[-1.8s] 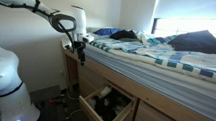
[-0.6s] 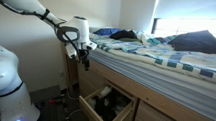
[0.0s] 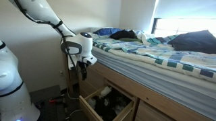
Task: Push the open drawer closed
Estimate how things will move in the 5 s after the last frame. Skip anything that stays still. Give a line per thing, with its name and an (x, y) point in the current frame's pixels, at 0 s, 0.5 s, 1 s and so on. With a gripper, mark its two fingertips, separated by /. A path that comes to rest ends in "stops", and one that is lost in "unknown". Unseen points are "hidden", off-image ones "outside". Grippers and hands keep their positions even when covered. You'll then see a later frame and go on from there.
wooden drawer: (107, 107) (107, 107) (107, 107) (107, 107) (107, 107) (107, 107) (107, 107) (107, 107) (107, 107) (109, 106) (111, 105)
gripper: (84, 79)/(82, 72) (79, 89)/(80, 80) (77, 92)/(81, 83) (77, 93)/(79, 87) (76, 98)/(77, 97) (77, 103)/(77, 103) (80, 106)/(80, 105) (83, 108)/(83, 107) (86, 107)/(86, 107) (88, 106)/(89, 105) (95, 101)/(95, 101)

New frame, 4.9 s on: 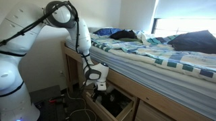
wooden drawer: (111, 105) (111, 105) (112, 104) (112, 104) (112, 104) (112, 104) (114, 103) (116, 102) stops
gripper: (94, 101)/(94, 101) (96, 98)/(96, 98) (89, 95)/(89, 95) (84, 95)/(84, 95) (88, 98)/(88, 98) (93, 102)/(94, 102) (97, 101)/(97, 101) (100, 101)/(100, 100) (102, 99)/(102, 99) (100, 99)/(100, 99) (96, 99)/(96, 99)

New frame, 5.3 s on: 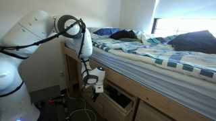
gripper: (94, 102)/(95, 101) (95, 104)/(95, 104) (97, 105)/(97, 105) (99, 104)/(99, 104) (102, 103)/(102, 103) (102, 102)/(102, 102) (102, 102)/(102, 102) (102, 103)/(102, 102) (100, 103)/(100, 103) (98, 103)/(98, 103) (99, 99)/(99, 99)

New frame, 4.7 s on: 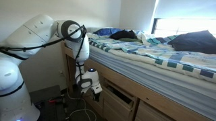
gripper: (98, 101)/(98, 101) (102, 96)/(102, 96) (105, 96)/(105, 96) (106, 99)/(107, 99) (109, 97)/(109, 97) (107, 98)/(107, 98) (98, 101)/(98, 101) (89, 97)/(89, 97) (87, 91)/(87, 91) (91, 87)/(91, 87) (96, 85)/(96, 85)

